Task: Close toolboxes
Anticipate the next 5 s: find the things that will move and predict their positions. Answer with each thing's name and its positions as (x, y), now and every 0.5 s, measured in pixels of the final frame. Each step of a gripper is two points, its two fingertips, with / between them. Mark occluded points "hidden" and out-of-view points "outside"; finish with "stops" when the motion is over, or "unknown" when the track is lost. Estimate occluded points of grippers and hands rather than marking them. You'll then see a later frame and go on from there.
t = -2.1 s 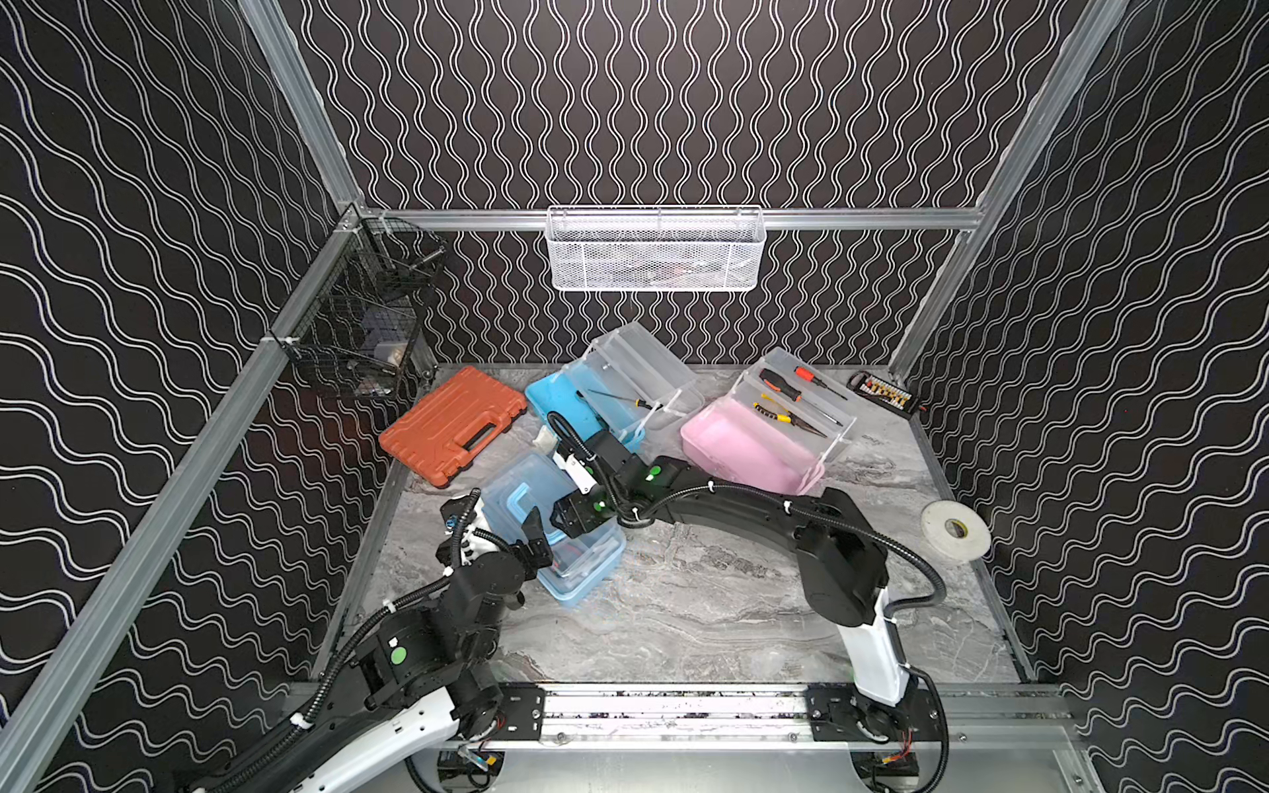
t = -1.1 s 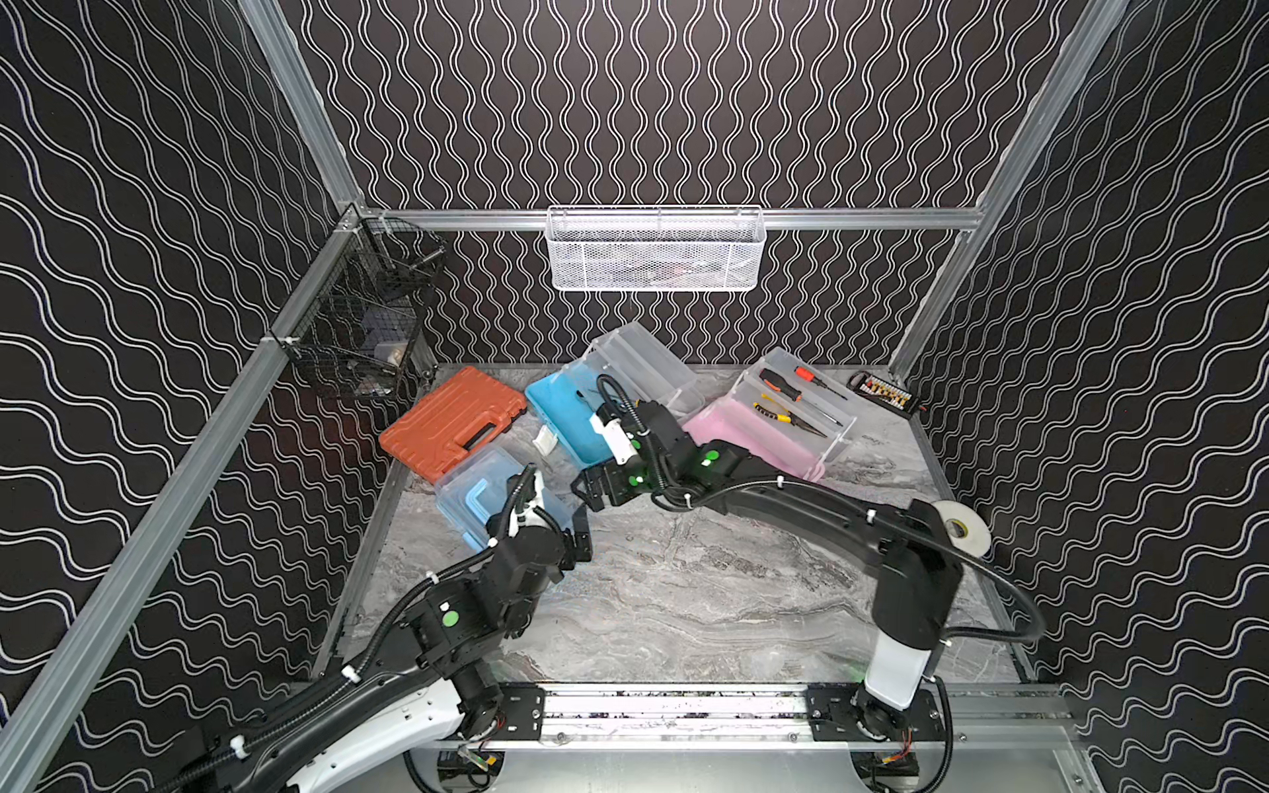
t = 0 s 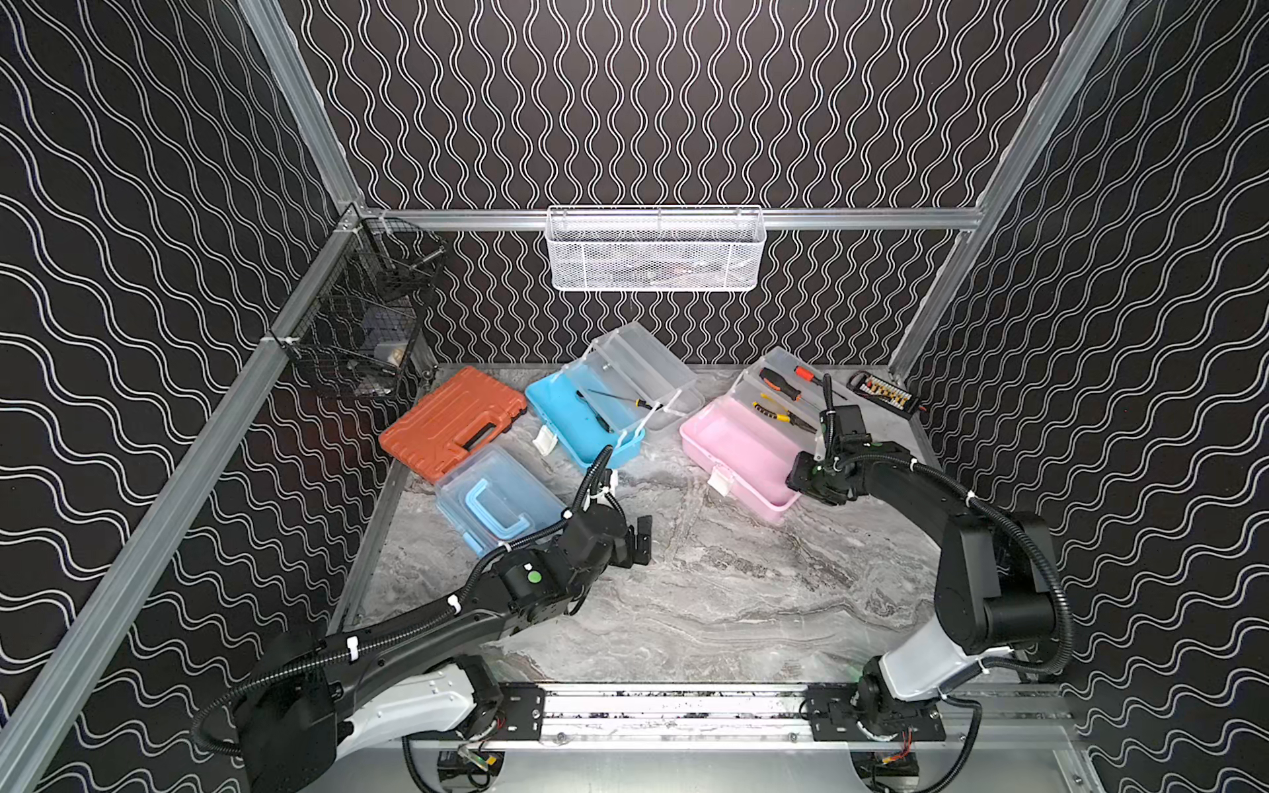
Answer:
pink toolbox with clear lid and white handle: (767, 436) (757, 445) (728, 485) (713, 506) stops
robot's left gripper: (598, 511)/(651, 519) (602, 514)/(654, 522) (606, 514)/(658, 524) (605, 519)/(656, 529) (600, 524)/(651, 534) (596, 529)/(647, 539) (599, 536)/(649, 545) (607, 533)/(656, 541) (613, 531)/(662, 540) stops
robot's right gripper: (786, 480)/(807, 489) (788, 501)/(798, 506) (761, 556)/(772, 559) (739, 562)/(771, 571) (779, 490)/(809, 502) (812, 442)/(836, 457) (800, 461)/(815, 472) (799, 471)/(803, 473) (804, 472)/(806, 473) (804, 469)/(806, 470) (806, 460)/(808, 460)

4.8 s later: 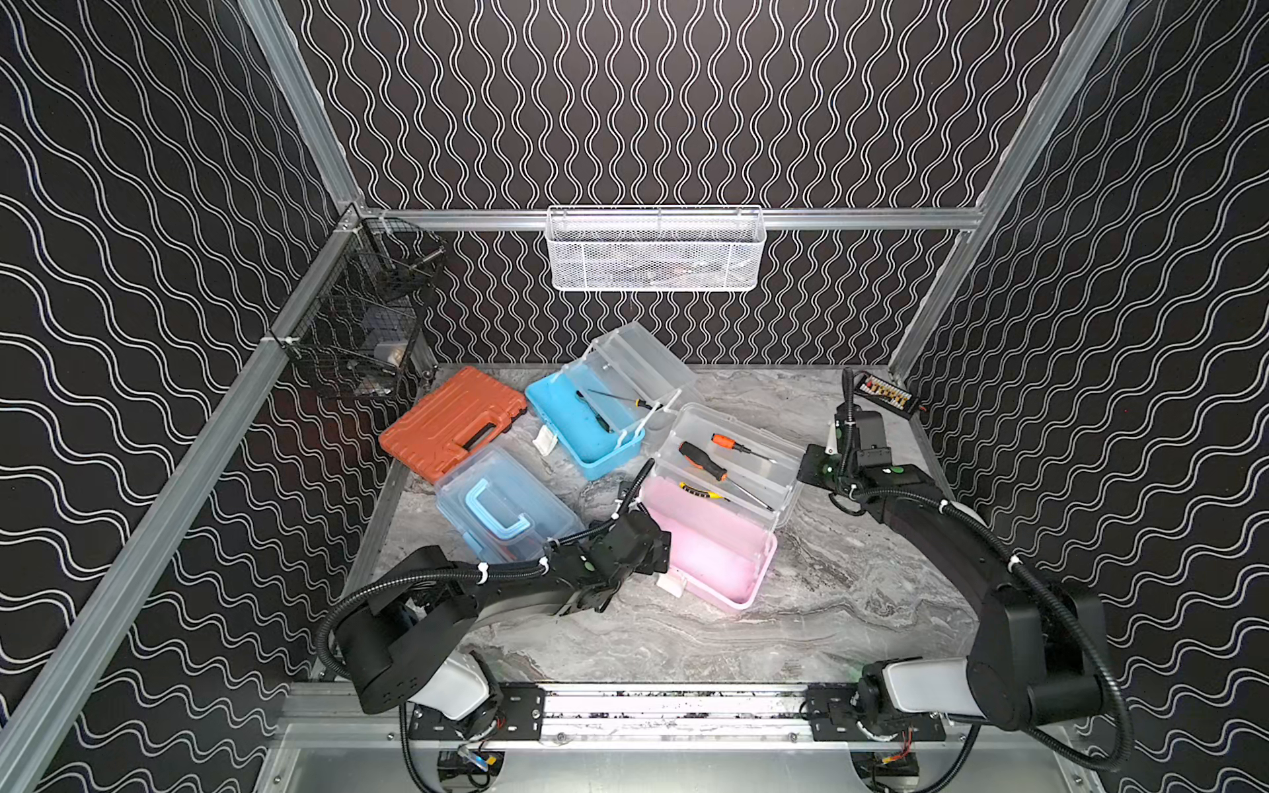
robot's left gripper: (618, 529)/(666, 537) (620, 528)/(668, 536) (618, 531)/(667, 539) (615, 534)/(663, 542) (616, 533)/(665, 542) (612, 534)/(660, 543) (603, 531)/(653, 541) (588, 534)/(639, 544) (587, 538)/(637, 548) (582, 537)/(633, 546) (586, 554)/(635, 569)
robot's right gripper: (806, 462)/(808, 463) (801, 462)/(803, 463) (797, 472)/(800, 472) (788, 484)/(790, 484) (749, 520)/(751, 520) (746, 530)/(748, 530) (740, 551)/(742, 551) (736, 554)/(743, 553) (714, 565)/(739, 558) (687, 557)/(723, 543) (705, 532)/(737, 527)

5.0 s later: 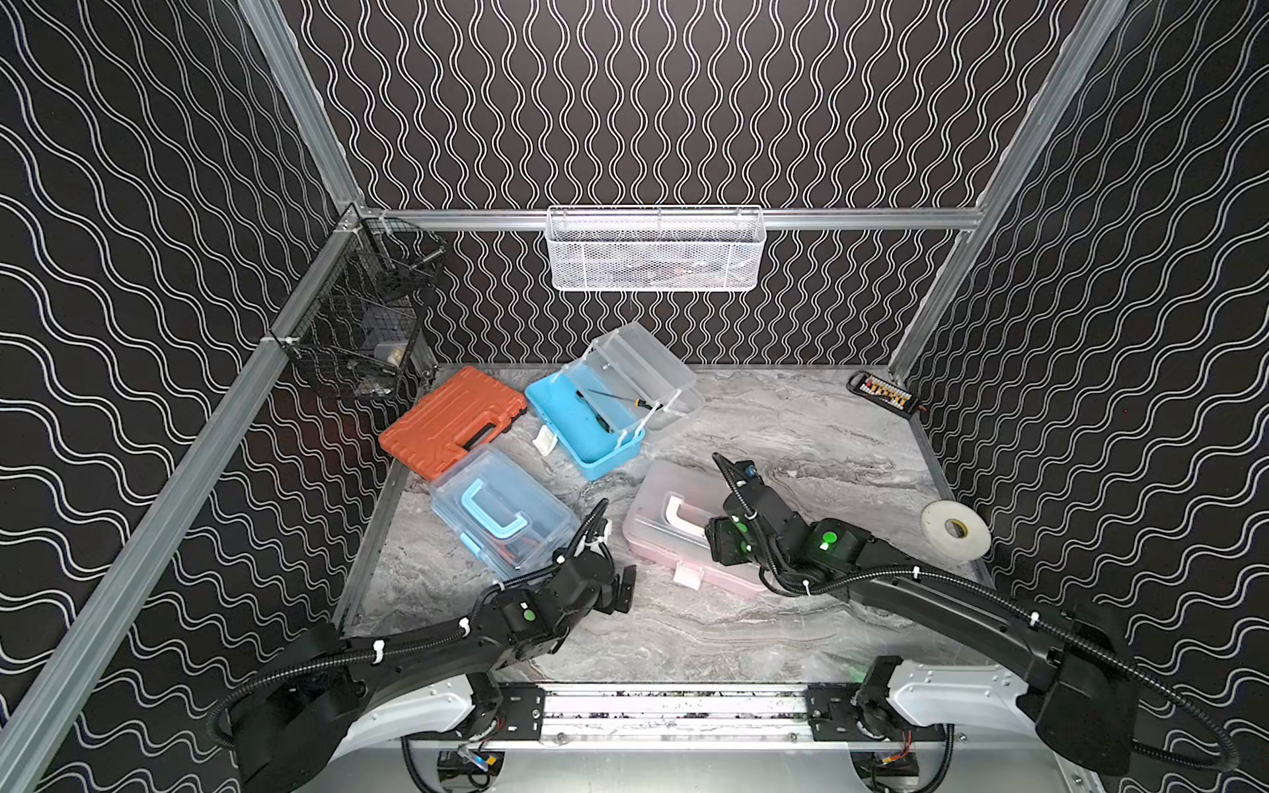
robot's left gripper: (586, 554)/(635, 569) (630, 566)/(673, 600) (630, 566)/(673, 599) (628, 564)/(671, 597) (641, 557)/(686, 588) (652, 555)/(698, 582) (655, 560)/(700, 591) (660, 551)/(705, 581) (676, 550)/(718, 584) (690, 555)/(729, 596) (663, 560)/(705, 594)
robot's right gripper: (705, 532)/(737, 527) (700, 524)/(729, 520) (677, 529)/(705, 517) (670, 532)/(697, 519) (673, 531)/(709, 516) stops

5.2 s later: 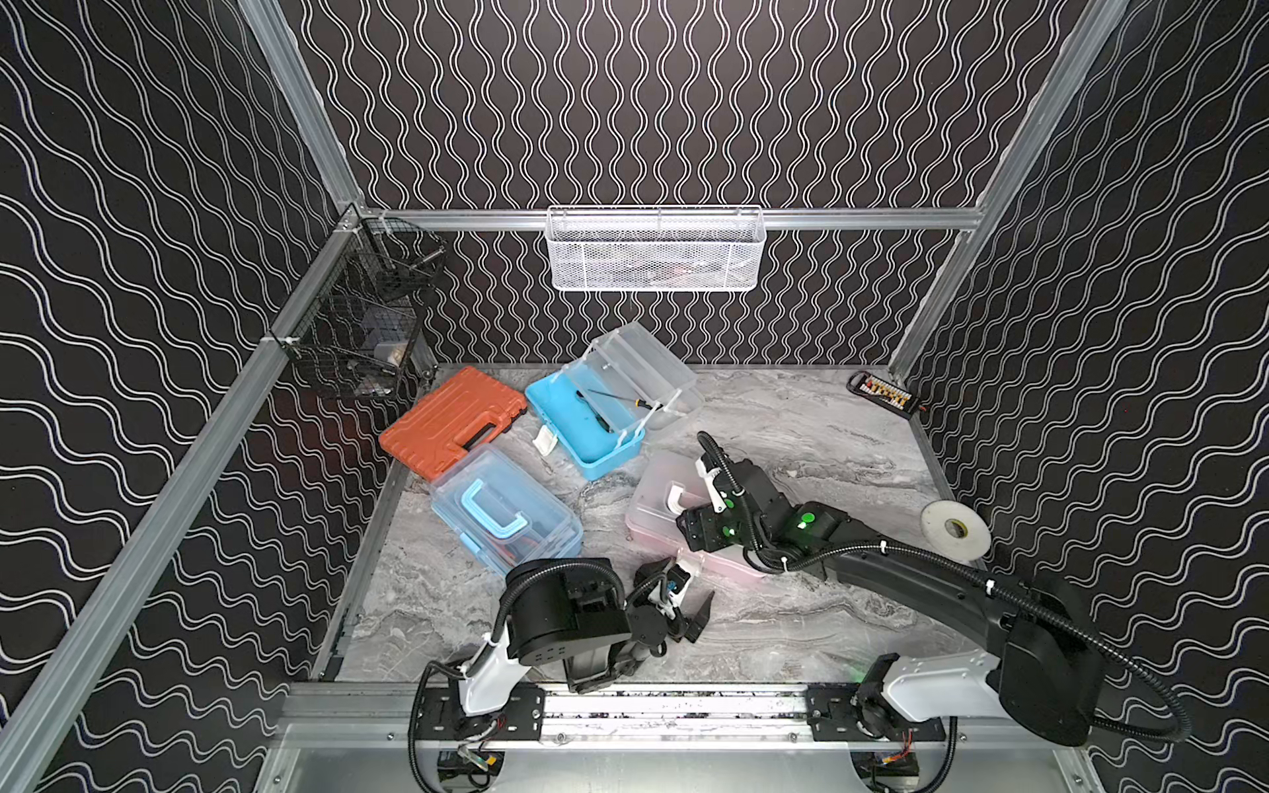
robot's left gripper: (670, 560)/(712, 593) (679, 561)/(720, 593) (698, 570)/(734, 611) (680, 547)/(722, 587) (636, 502)/(684, 530) (633, 480)/(677, 501) (639, 481)/(683, 502) stops
robot's right gripper: (679, 524)/(717, 512) (679, 524)/(716, 512) (682, 520)/(719, 509) (697, 526)/(735, 515) (710, 569)/(749, 554) (693, 595)/(732, 579) (678, 585)/(716, 568) (675, 571)/(713, 556) (671, 573)/(709, 559) (665, 567)/(700, 548) (666, 552)/(704, 534)

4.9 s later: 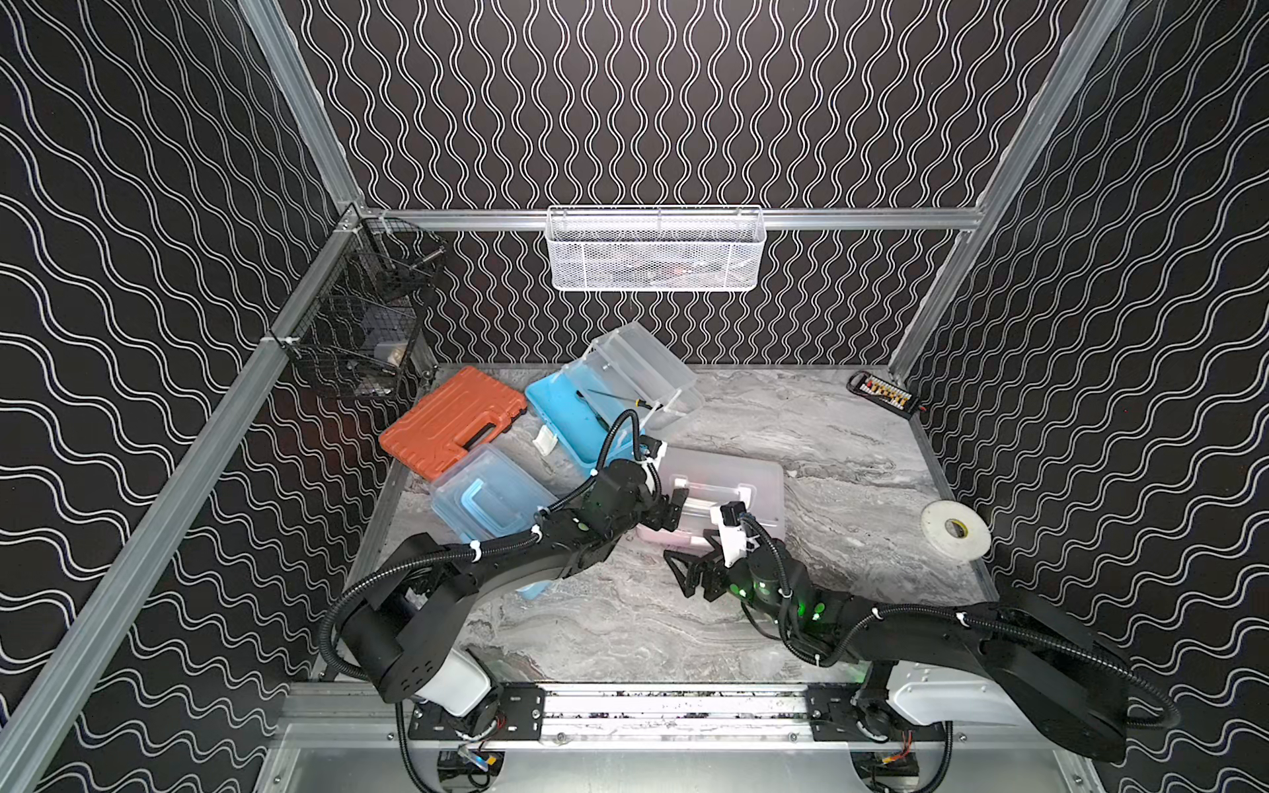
robot's left gripper: (645, 476)/(687, 495) (644, 476)/(686, 498) (637, 473)/(681, 498) (643, 510)/(683, 549) (655, 537)/(693, 579) (664, 521)/(709, 551) (657, 513)/(705, 536) (651, 520)/(701, 542) (659, 544)/(704, 569) (673, 536)/(704, 550) (677, 526)/(708, 539)
robot's right gripper: (666, 552)/(703, 533) (664, 538)/(703, 519) (702, 487)/(748, 485) (711, 487)/(742, 485) (711, 493)/(722, 492) (712, 494)/(714, 494) stops

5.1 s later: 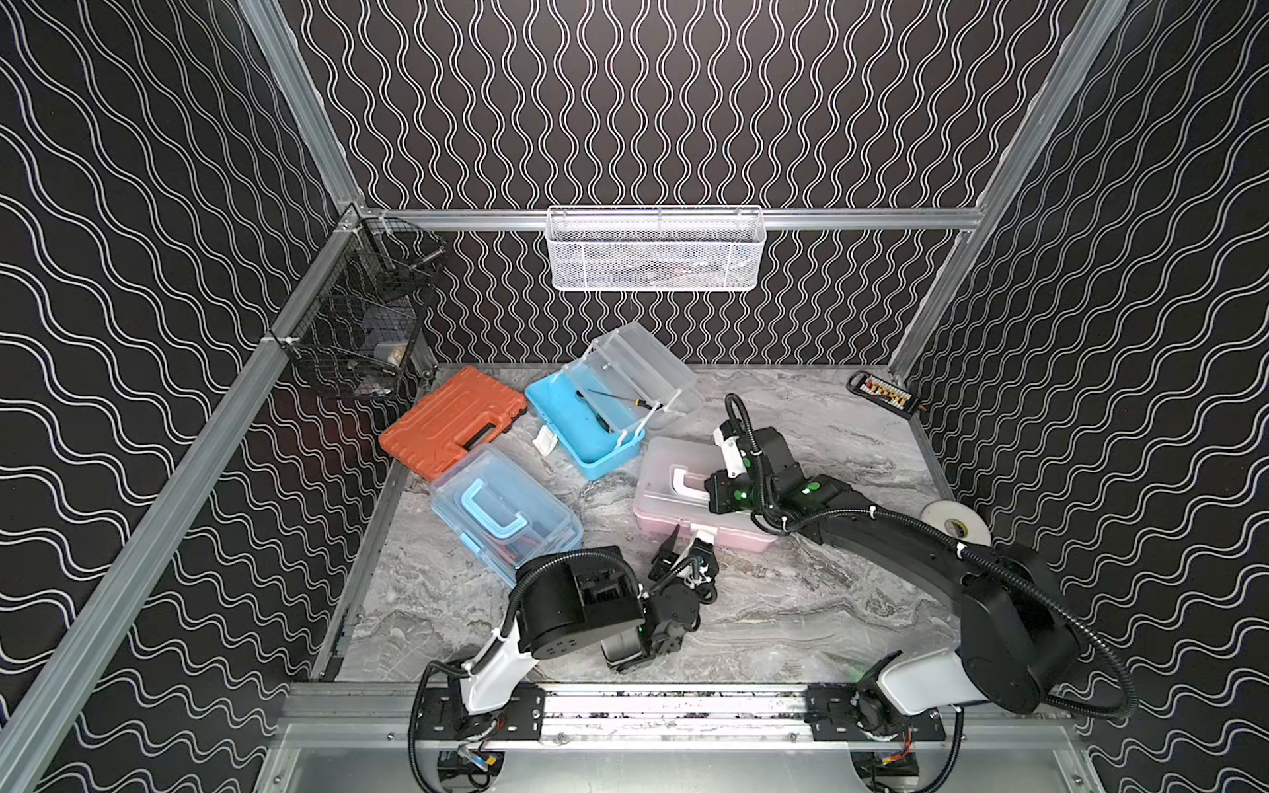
robot's left gripper: (677, 525)/(708, 537) (678, 508)/(709, 519) (667, 516)/(703, 530) (656, 460)/(698, 478) (670, 450)/(708, 471) (674, 457)/(710, 476) stops
robot's right gripper: (705, 490)/(707, 490) (701, 489)/(703, 489) (697, 488)/(699, 488) (698, 492)/(704, 491) (707, 501)/(727, 496) (704, 569)/(738, 555) (689, 570)/(730, 555) (678, 567)/(716, 549) (679, 561)/(713, 542) (675, 561)/(709, 543) (672, 563)/(704, 547)

